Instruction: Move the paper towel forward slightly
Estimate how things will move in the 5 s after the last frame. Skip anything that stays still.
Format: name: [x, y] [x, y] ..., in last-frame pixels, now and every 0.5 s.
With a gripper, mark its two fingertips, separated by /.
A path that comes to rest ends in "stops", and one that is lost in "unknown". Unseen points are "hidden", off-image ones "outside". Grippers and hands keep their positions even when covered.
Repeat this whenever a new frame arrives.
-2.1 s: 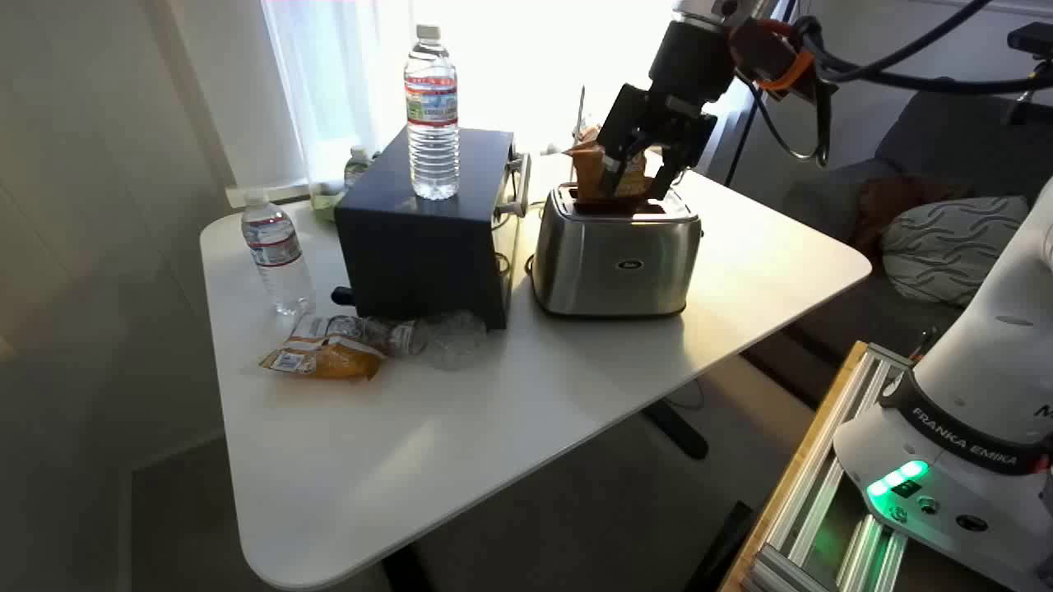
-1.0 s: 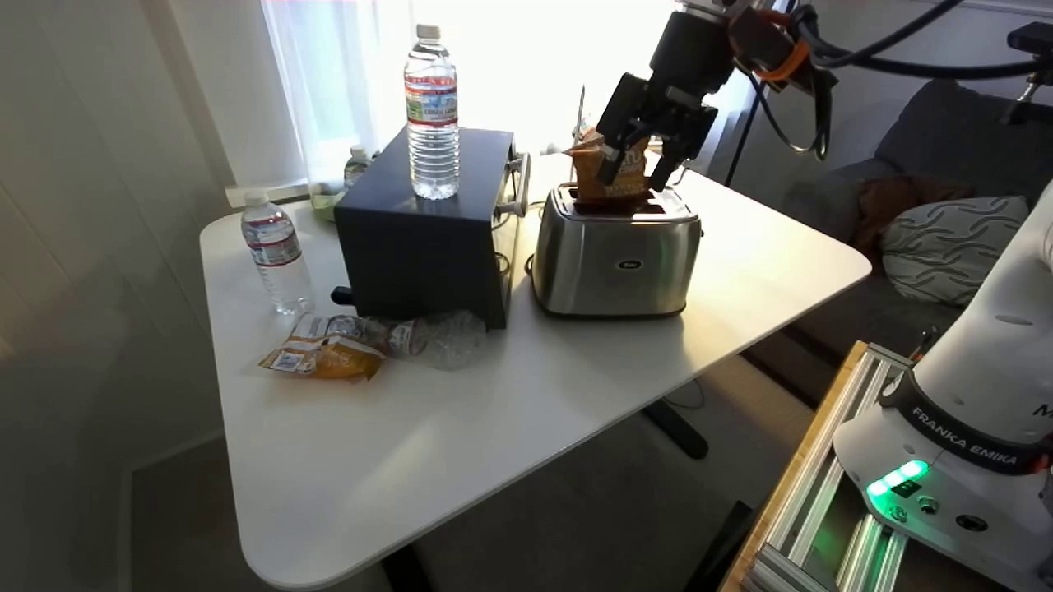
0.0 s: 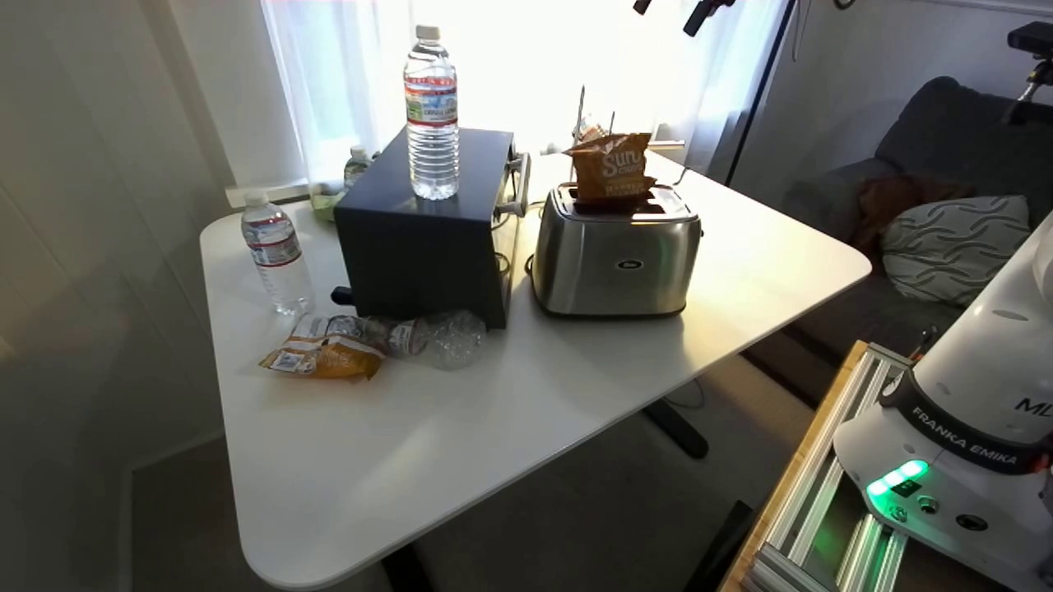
gripper: [687, 33]/[641, 14] [657, 28]/[616, 9] [630, 36]/[592, 15] [629, 33]/[592, 12] [616, 50]/[579, 30] [590, 72]/[557, 52] [580, 91]/[550, 72] [574, 104]/[546, 85] [573, 112]/[545, 95] [574, 114]/[546, 100] [564, 134]/[539, 127]

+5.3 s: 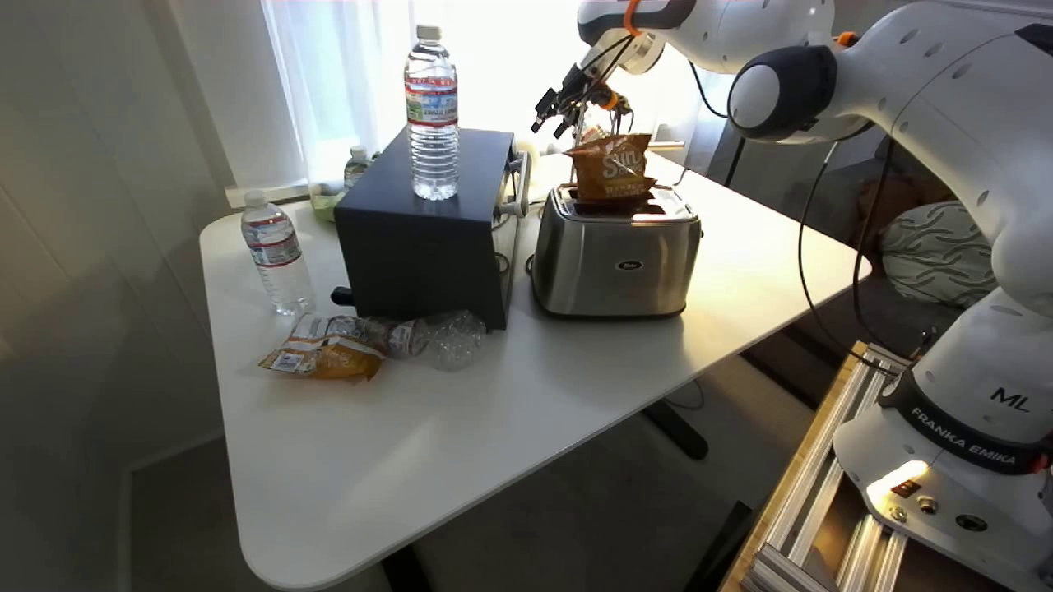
gripper: [556, 138]/[535, 133] [549, 142]/[529, 138] [547, 142]/[527, 137] [544, 143]/[523, 137] [538, 144]/[524, 139] [535, 145]/[523, 141] [534, 152]/[521, 147] [539, 142]/[524, 139] [546, 144]/[526, 140] [539, 142]/[519, 139] [533, 145]/[519, 143]

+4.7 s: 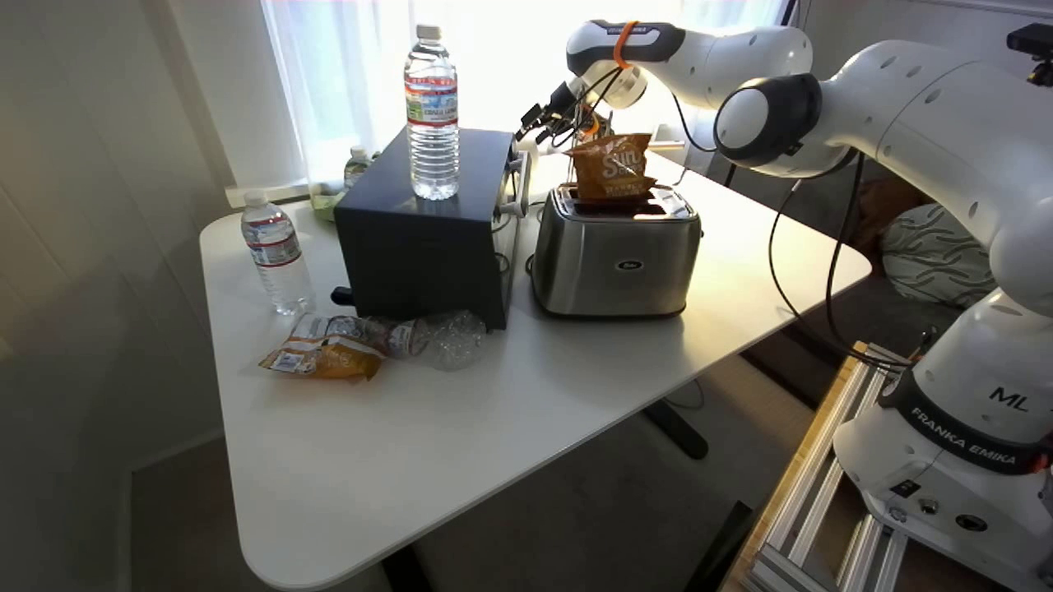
gripper: [537, 143]/[518, 140] [529, 151]/[519, 149] [542, 177]/[531, 175] [554, 169]/[534, 166] [544, 151]/[523, 145] [538, 138]/[515, 132] [529, 138]/[504, 131] [524, 145]/[505, 140] [537, 151]/[513, 147] [556, 164]/[532, 163] [587, 184]/[562, 189]

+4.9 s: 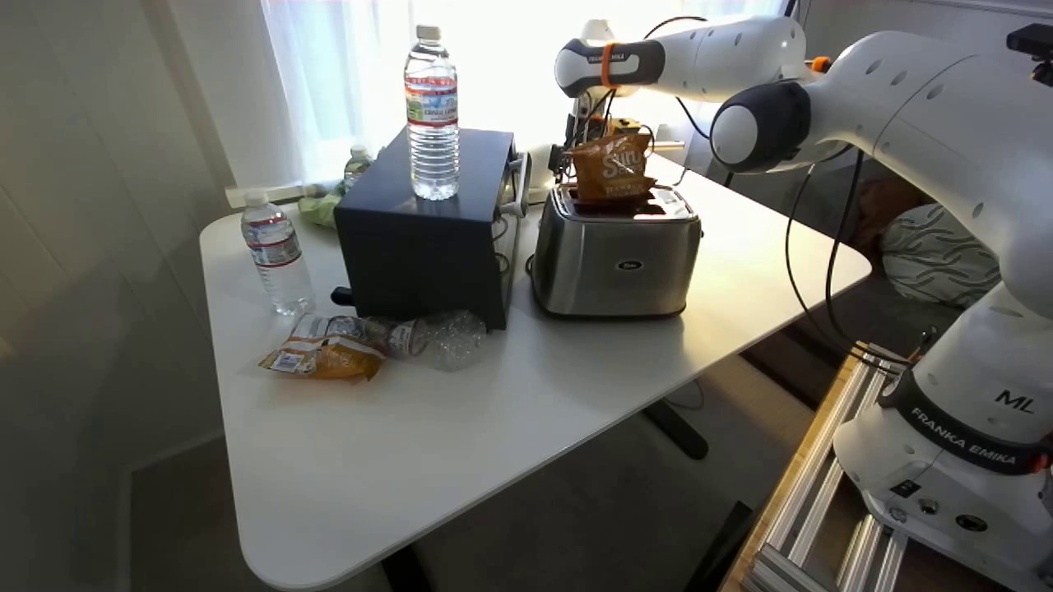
gripper: [584, 183]/[559, 187] [593, 181]/[567, 186] [587, 160]/[559, 162] [570, 145]/[542, 144] [555, 130]/[528, 126] [548, 138]/[521, 134] [550, 148]/[523, 144] [564, 158]/[537, 156] [580, 166]/[553, 166] [585, 163]/[558, 163] [584, 148]/[556, 147]

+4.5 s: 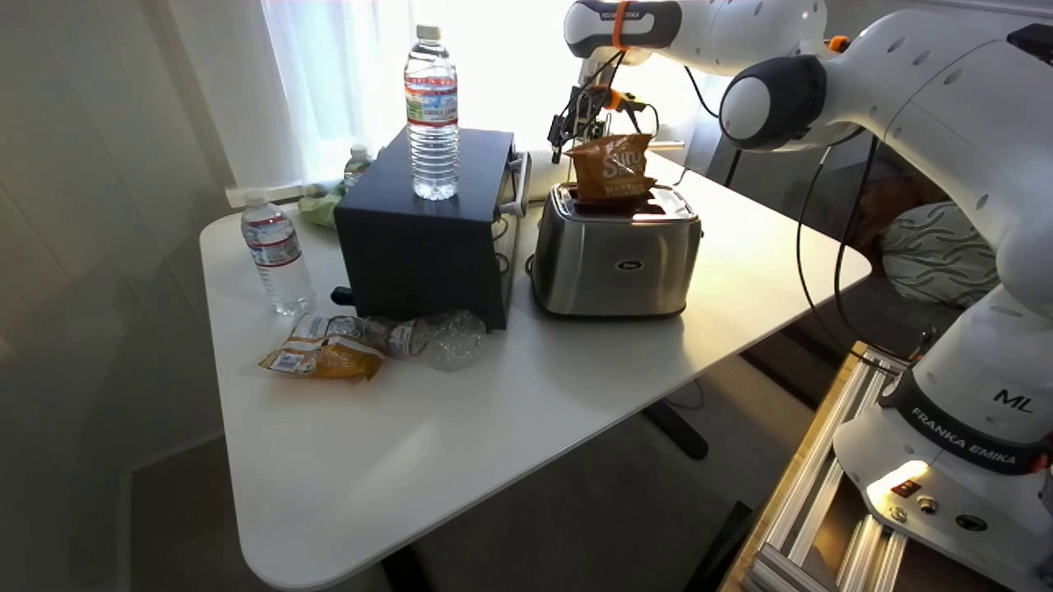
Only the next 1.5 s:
gripper: [585, 164]/[558, 164] [584, 149]/[556, 149] [580, 127]/[552, 124] [579, 90]/[550, 86]

